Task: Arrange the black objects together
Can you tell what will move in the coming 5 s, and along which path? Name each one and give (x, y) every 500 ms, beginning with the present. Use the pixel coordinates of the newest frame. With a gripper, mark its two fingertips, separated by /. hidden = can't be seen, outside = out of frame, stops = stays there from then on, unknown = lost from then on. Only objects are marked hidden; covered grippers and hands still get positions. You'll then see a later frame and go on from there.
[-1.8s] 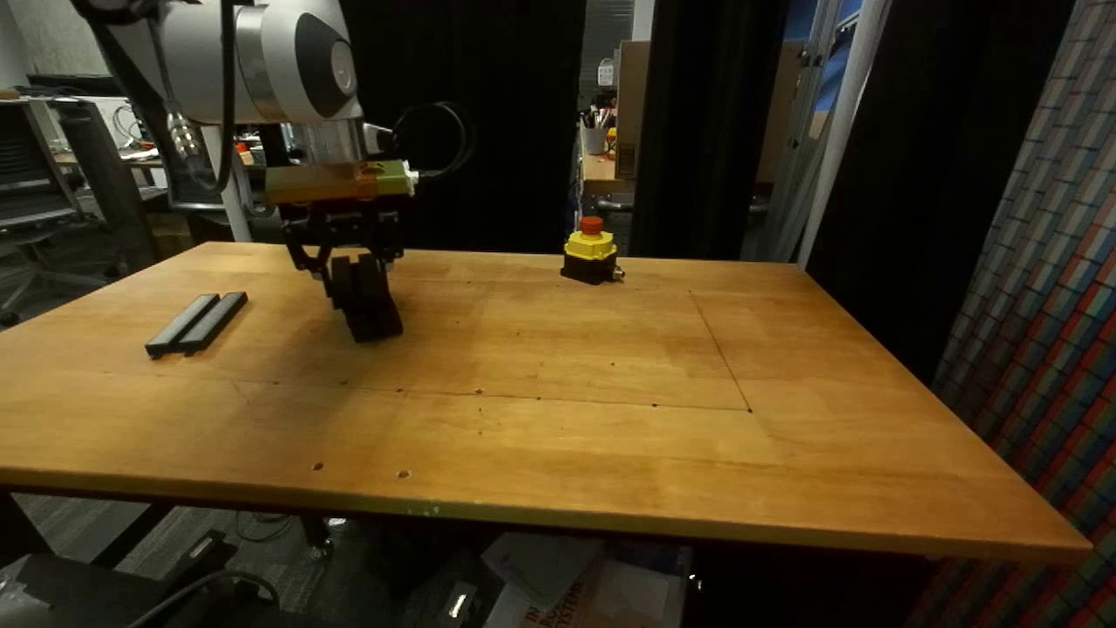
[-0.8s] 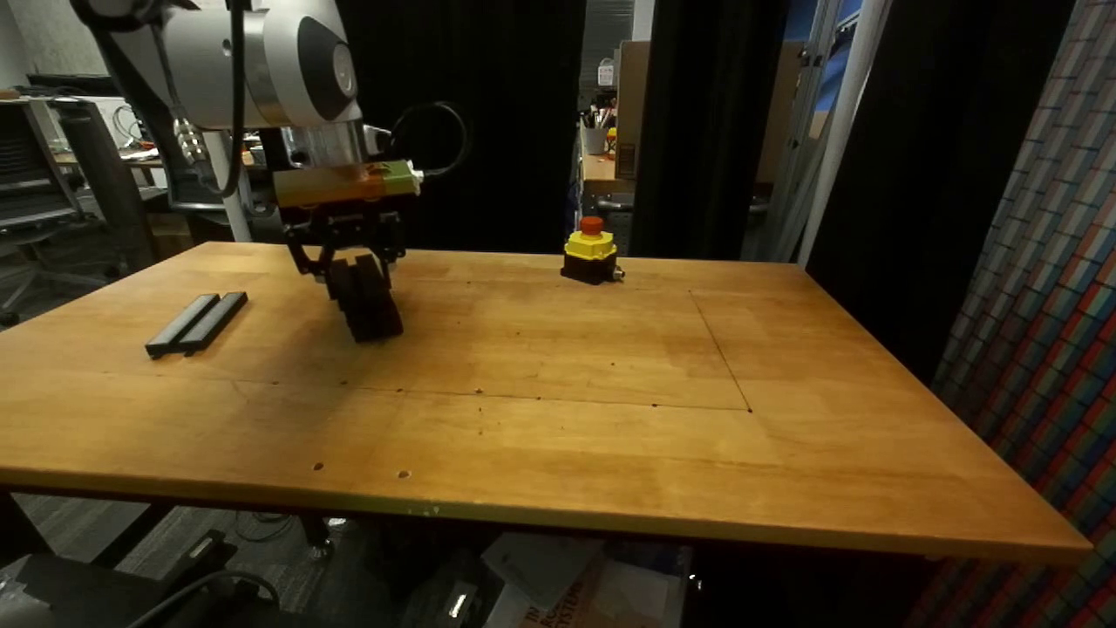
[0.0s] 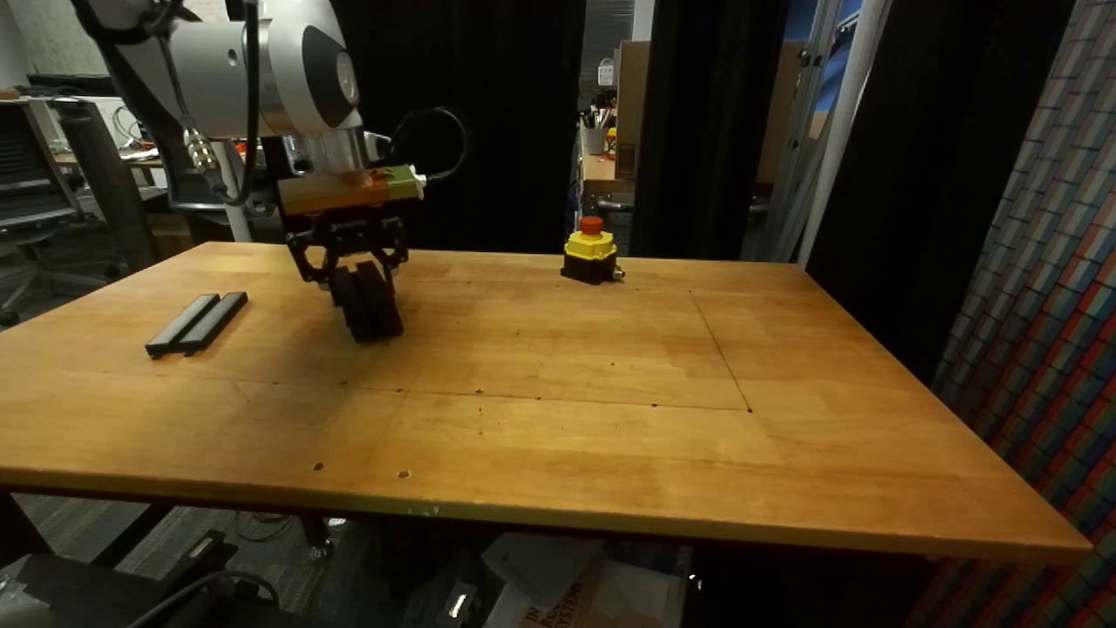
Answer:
gripper: (390, 292)/(343, 304) (394, 291)/(347, 303) (405, 287)/(341, 301) (391, 267)/(323, 279) (285, 247)/(209, 252) (179, 256)/(94, 258) (182, 294)/(99, 302) (230, 300)/(158, 306) (226, 296)/(157, 300) (211, 303)/(142, 306) (221, 316)/(153, 322)

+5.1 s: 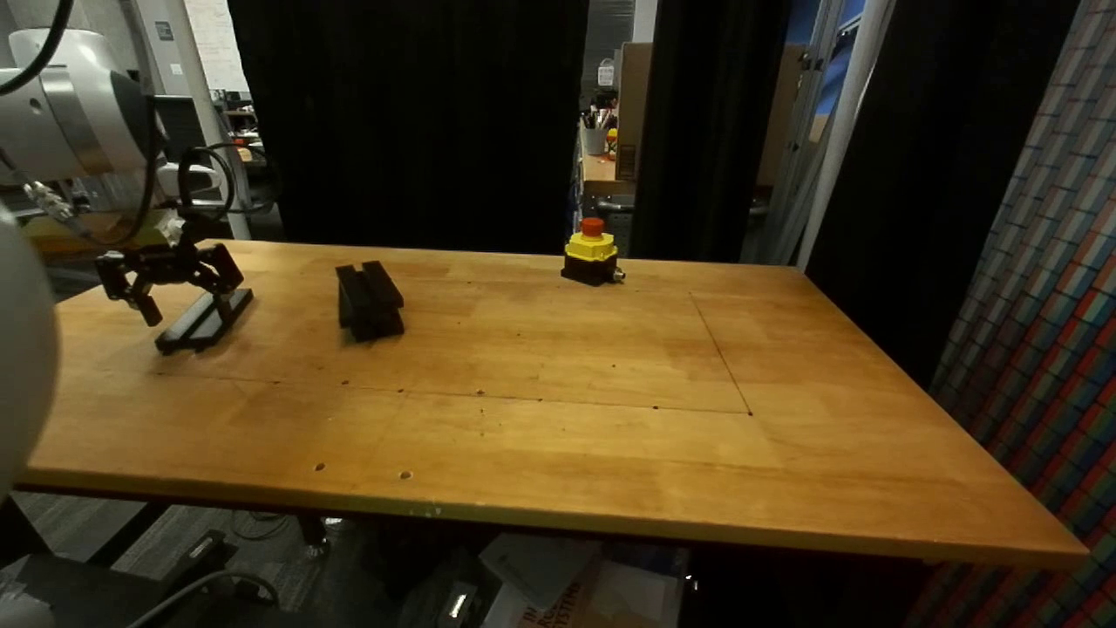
black double-rail piece: (206, 321) (212, 319) (216, 318) (216, 318) (216, 318) (218, 317) (221, 307) (220, 276) (219, 244) (242, 232) (293, 244)
gripper: (227, 315)/(160, 322) (237, 309)/(173, 318) (247, 301)/(185, 312) (256, 301)/(195, 311) (249, 304)/(187, 314) (252, 307)/(190, 316) (248, 314)/(201, 318) (253, 305)/(204, 309) (238, 245)/(185, 252) (279, 221)/(224, 231) (345, 234)/(294, 244)

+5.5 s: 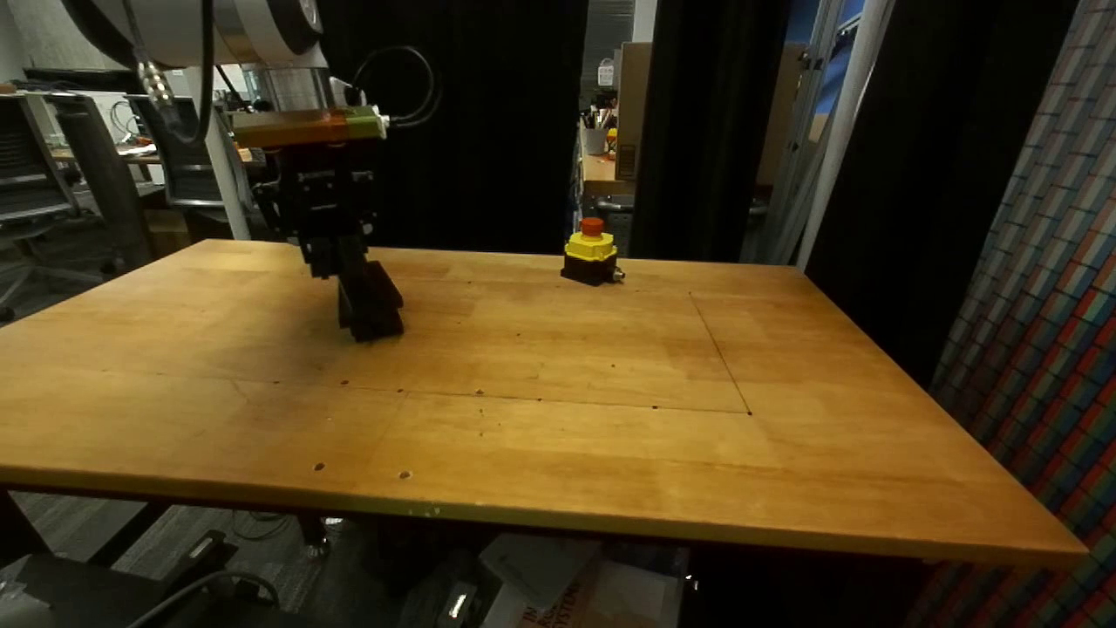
black double-rail piece: (340, 255) (351, 268) (357, 275) (361, 278) (360, 276) (362, 276) (361, 279) stops
gripper: (364, 250)/(315, 260) (373, 262)/(324, 272) (380, 268)/(332, 278) (384, 271)/(336, 281) (386, 267)/(338, 277) (388, 267)/(341, 277) (384, 273)/(337, 281) (384, 274)/(336, 282) (387, 274)/(340, 282) (392, 273)/(339, 282) (399, 269)/(334, 279)

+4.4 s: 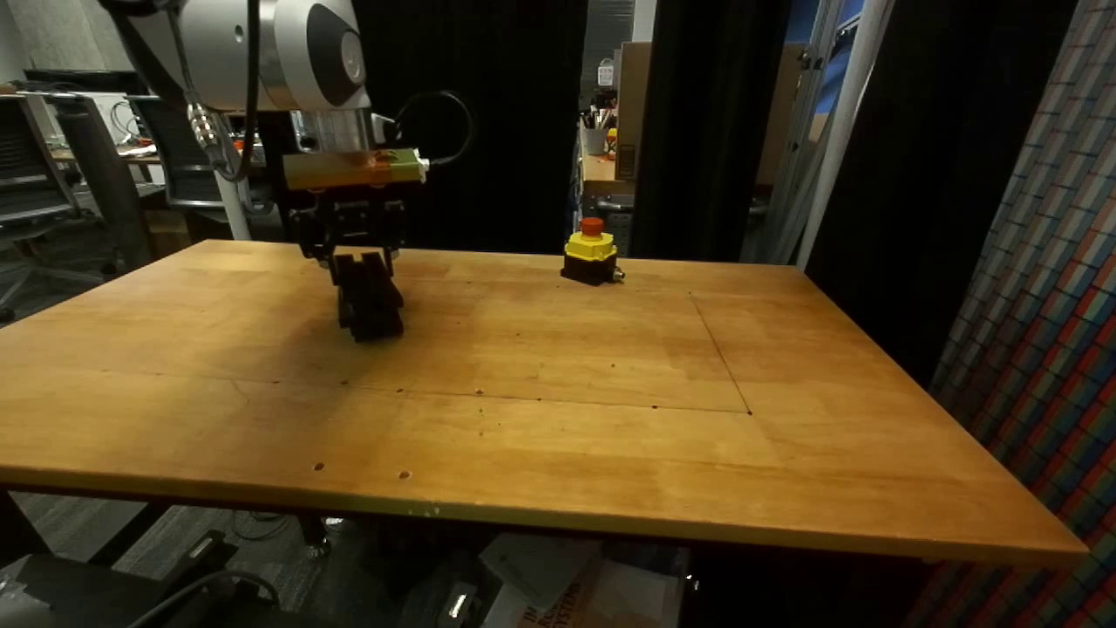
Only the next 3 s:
gripper: (389, 275)/(341, 283) (400, 270)/(335, 281) (391, 231)/(320, 240) (384, 132)/(300, 141) (349, 41)/(247, 45) (298, 10)/(177, 9) (213, 25)/(59, 26)

